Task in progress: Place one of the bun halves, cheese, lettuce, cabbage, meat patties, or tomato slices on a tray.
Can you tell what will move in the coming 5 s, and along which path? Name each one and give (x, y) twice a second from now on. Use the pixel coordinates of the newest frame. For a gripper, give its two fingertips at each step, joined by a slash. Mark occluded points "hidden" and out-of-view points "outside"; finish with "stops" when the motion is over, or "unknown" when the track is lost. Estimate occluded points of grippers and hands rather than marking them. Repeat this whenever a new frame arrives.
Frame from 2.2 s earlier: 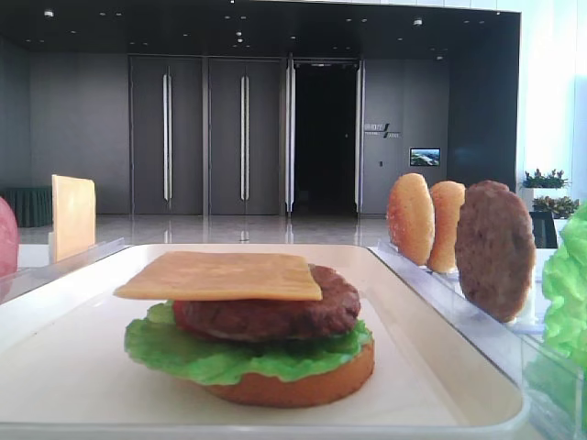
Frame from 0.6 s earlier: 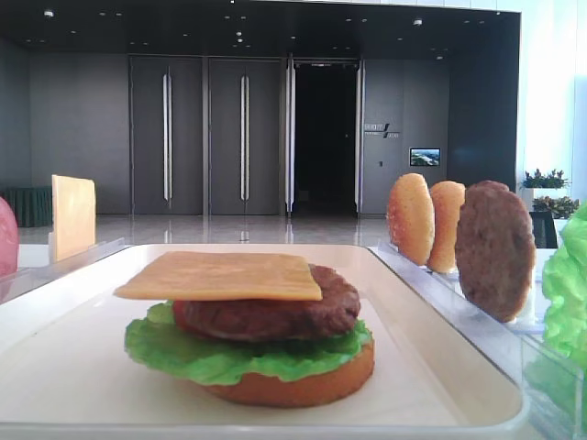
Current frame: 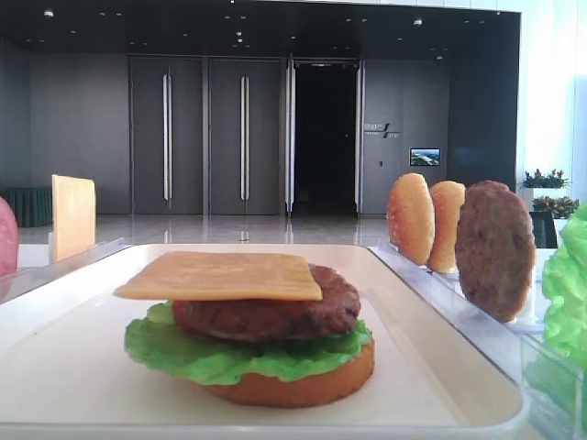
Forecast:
robot's right gripper: outside outside outside (561, 58)/outside (413, 53)/(481, 57) (372, 110)/(439, 117) (377, 124)/(442, 130) (366, 145)/(429, 150) (364, 169)/(426, 173) (357, 165)/(417, 170) (359, 166)/(420, 171)

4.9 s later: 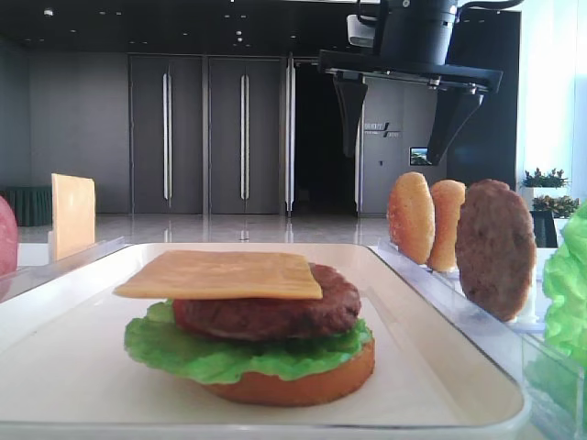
sesame top bun: (411, 218) (411, 218) (410, 218) (410, 218) (409, 196) (410, 142) (413, 80) (474, 17) hidden hidden hidden
robot's right gripper: (359, 166)/(420, 171) (358, 183)/(419, 188) (357, 207)/(416, 210) (390, 209)/(418, 208) (394, 207)/(417, 205) (372, 108)/(395, 108) (361, 61)/(384, 63) outside outside stops

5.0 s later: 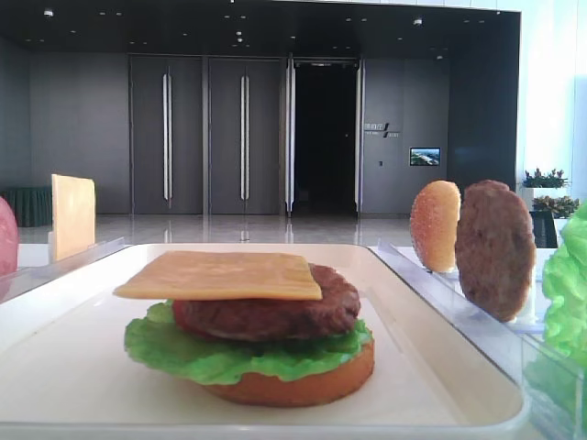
sesame top bun: hidden hidden (276, 11) (322, 69) (300, 152) (248, 152) (223, 165) (199, 180) (180, 202) (195, 187) (221, 192)
robot's right gripper: outside outside outside (314, 16)/(340, 52) (292, 114)/(317, 149) (257, 118)/(277, 159) (232, 130)/(255, 171) (194, 135)/(219, 179) (180, 158)/(206, 203) (177, 126)/(200, 173) (226, 151)/(248, 194)

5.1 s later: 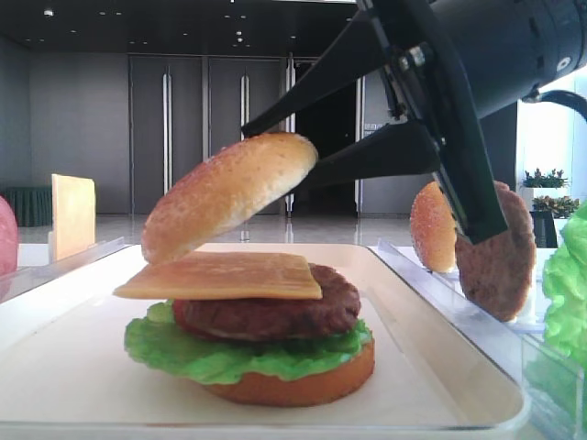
sesame top bun: (228, 195) (235, 210) (237, 223) (226, 226) (234, 238) (235, 238) (240, 243) (247, 251) stops
robot's right gripper: (227, 151)/(250, 194) (238, 175)/(261, 216) (239, 178)/(263, 218) (221, 147)/(255, 211) (209, 124)/(263, 225) (201, 107)/(262, 221) (230, 153)/(300, 244) (246, 153)/(318, 232) (325, 63)/(392, 105) (451, 22)/(513, 23) outside

